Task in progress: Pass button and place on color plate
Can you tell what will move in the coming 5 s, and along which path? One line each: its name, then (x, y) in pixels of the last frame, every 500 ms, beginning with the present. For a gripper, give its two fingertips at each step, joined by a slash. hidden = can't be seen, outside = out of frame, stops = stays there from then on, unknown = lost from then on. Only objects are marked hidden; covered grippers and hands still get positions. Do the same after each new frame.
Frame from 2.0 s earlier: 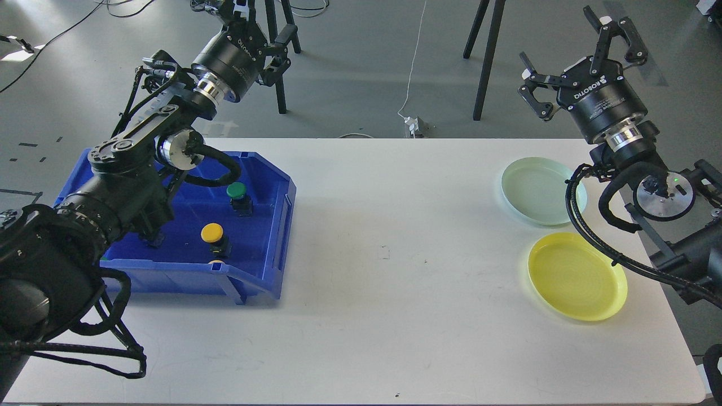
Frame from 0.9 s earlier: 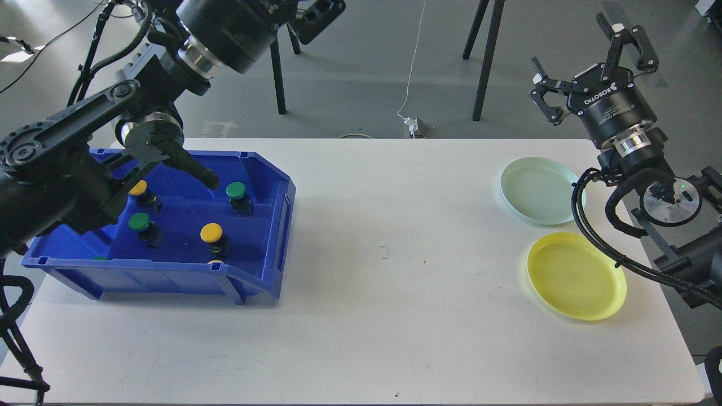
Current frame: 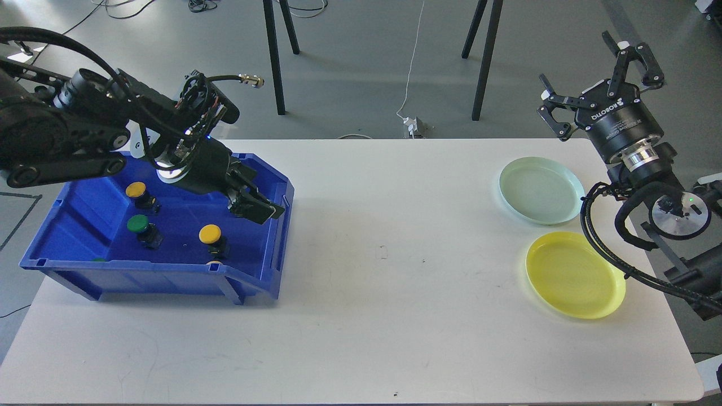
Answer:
yellow push button: (214, 239) (214, 239) (214, 239) (214, 239) (214, 239) (214, 239) (211, 238) (210, 237) (208, 213) (273, 192) (386, 181)
robot's left gripper: (271, 215)/(245, 182) (243, 230)/(214, 204) (232, 233)/(202, 210) (223, 238)/(193, 215) (219, 244)/(193, 226) (216, 241)/(194, 225) (212, 237)/(201, 230) (210, 235)/(202, 229) (210, 207)/(201, 201) (240, 144)/(231, 139) (377, 172)/(369, 175)
robot's right gripper: (605, 33)/(546, 71) (606, 37)/(548, 75) (607, 44)/(549, 81) (608, 47)/(550, 84) (607, 52)/(550, 88) (609, 58)/(552, 94) (608, 61)/(552, 97) (607, 64)/(551, 99) (608, 66)/(553, 101) (608, 89)/(554, 121) (617, 81)/(561, 119)

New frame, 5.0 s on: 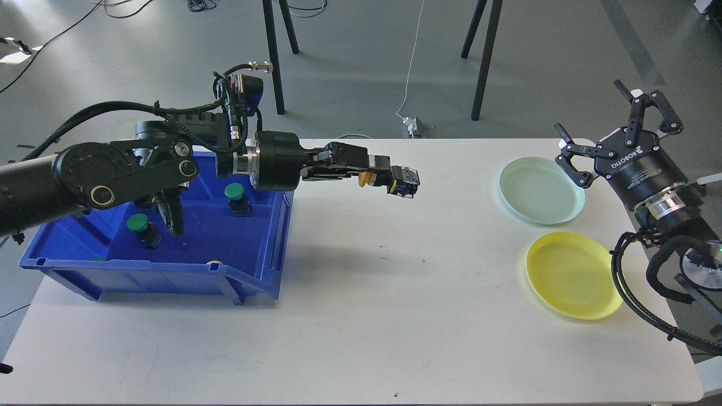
yellow push button: (389, 180) (395, 170) (396, 166) (396, 166) (396, 166) (396, 166) (396, 166) (396, 166) (396, 165) (397, 161) (435, 148)
robot's left gripper: (379, 173)/(371, 176) (387, 161)/(379, 165) (387, 161)/(379, 166) (386, 161)/(379, 166) (386, 161)/(379, 166) (387, 160)/(379, 165) (387, 160)/(379, 165) (387, 160)/(380, 165) (388, 157)/(380, 162) (389, 143)/(373, 159) (379, 114)/(363, 143)
robot's right gripper: (616, 81)/(560, 120) (490, 137)/(458, 183) (446, 142)/(418, 189) (423, 141)/(400, 189) (425, 139)/(401, 188) (432, 136)/(407, 185) (426, 133)/(403, 183) (417, 141)/(398, 187) (401, 149)/(395, 165) (399, 146)/(395, 154) (438, 136)/(434, 142)

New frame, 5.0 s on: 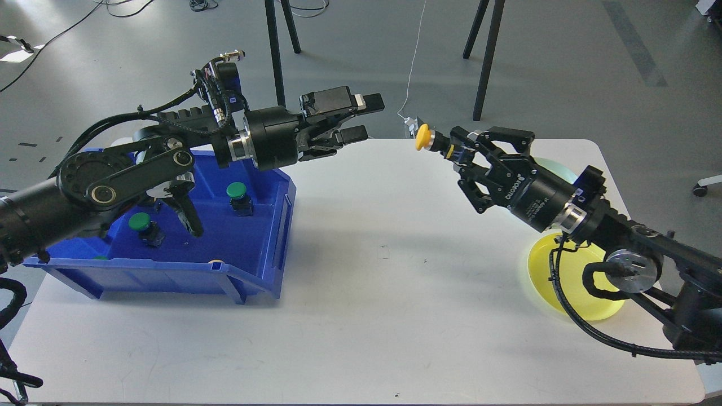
yellow push button: (444, 145) (595, 211) (621, 252) (590, 273) (581, 283) stops
robot's left gripper: (378, 113)/(363, 142) (378, 112)/(362, 142) (375, 108)/(362, 140) (375, 109)/(361, 141) (363, 92)/(354, 130) (222, 46)/(236, 92) (212, 143)/(182, 146) (141, 222)/(102, 202) (155, 231)/(118, 214) (165, 233)/(129, 216) (167, 234)/(133, 220)
robot's right gripper: (458, 134)/(455, 140) (605, 202)/(604, 205) (632, 238)/(635, 245) (610, 241)/(621, 260) (628, 167)/(628, 198) (607, 4)/(557, 53) outside/(518, 9) outside/(529, 32) outside/(529, 49) (589, 10)/(536, 58) (586, 21)/(535, 68)

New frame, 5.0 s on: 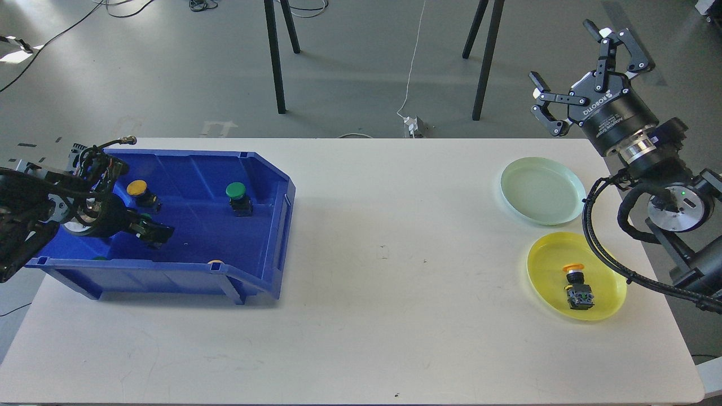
green push button: (148, 230) (151, 231) (160, 224) (171, 215) (237, 168) (313, 117) (357, 102) (372, 107) (371, 106) (370, 99) (371, 95)
robot's left gripper: (167, 234)/(133, 220) (163, 232)/(142, 223) (155, 231)/(147, 227) (171, 216)/(163, 212) (192, 181)/(185, 176) (301, 107)/(296, 109) (360, 106)/(357, 113) (359, 103)/(356, 111) (358, 102)/(356, 110) (358, 101)/(356, 110) (358, 95)/(352, 117)
robot's right gripper: (586, 21)/(535, 68) (589, 25)/(537, 71) (590, 29)/(538, 74) (590, 30)/(538, 75) (591, 30)/(539, 76) (622, 33)/(564, 76) (537, 88)/(501, 134) (439, 68)/(404, 114) (406, 71)/(376, 116) (386, 84)/(378, 95) (386, 82)/(381, 90)

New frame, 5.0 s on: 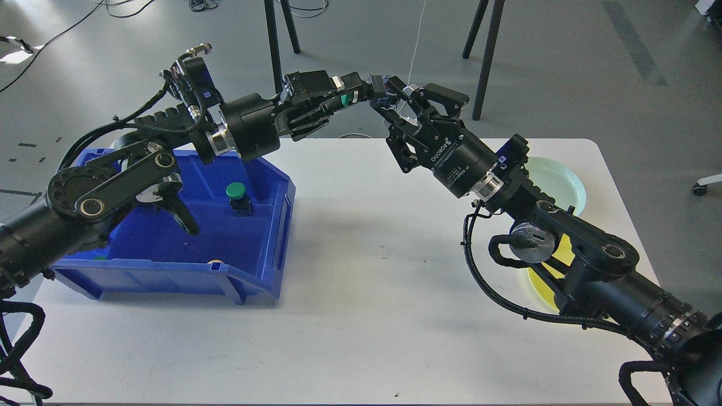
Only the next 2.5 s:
green push button: (371, 95) (443, 91) (526, 110) (559, 162) (562, 178) (560, 185)
robot's left gripper: (358, 94)/(351, 117) (350, 82)/(344, 117) (350, 82)/(344, 117) (349, 80)/(344, 116) stops
robot's right gripper: (386, 82)/(381, 90) (400, 85)/(394, 93) (537, 111)/(533, 117) (565, 164)/(564, 170) (568, 168)/(567, 190) (569, 158)/(565, 196)

